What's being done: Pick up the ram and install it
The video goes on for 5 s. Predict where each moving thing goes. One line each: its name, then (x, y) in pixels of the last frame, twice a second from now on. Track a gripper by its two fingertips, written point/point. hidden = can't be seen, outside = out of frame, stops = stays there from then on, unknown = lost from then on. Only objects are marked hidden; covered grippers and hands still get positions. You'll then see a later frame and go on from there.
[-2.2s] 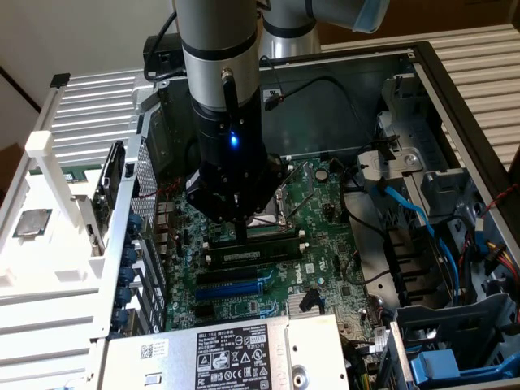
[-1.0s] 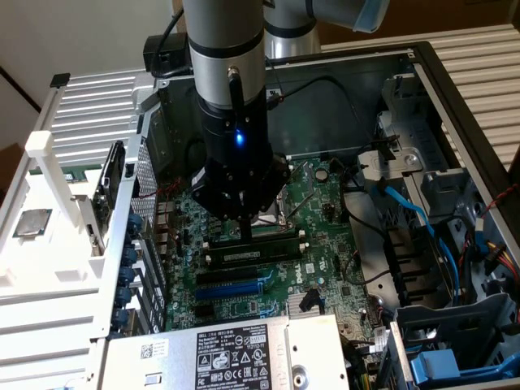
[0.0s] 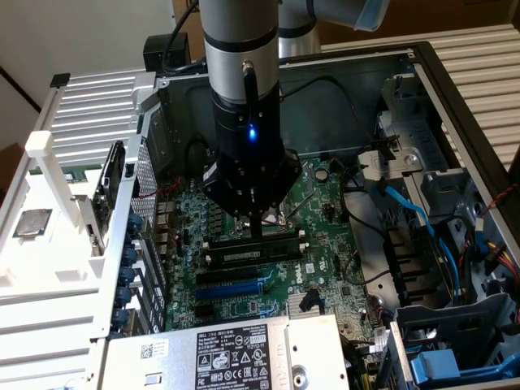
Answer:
black gripper: (254, 239)/(260, 238) (259, 237)/(265, 237) (264, 236)/(270, 235) (269, 235)/(275, 234) (274, 233)/(279, 232) (278, 233)/(284, 232) (280, 235)/(286, 235) (281, 238)/(287, 237) (281, 240)/(287, 239) stops

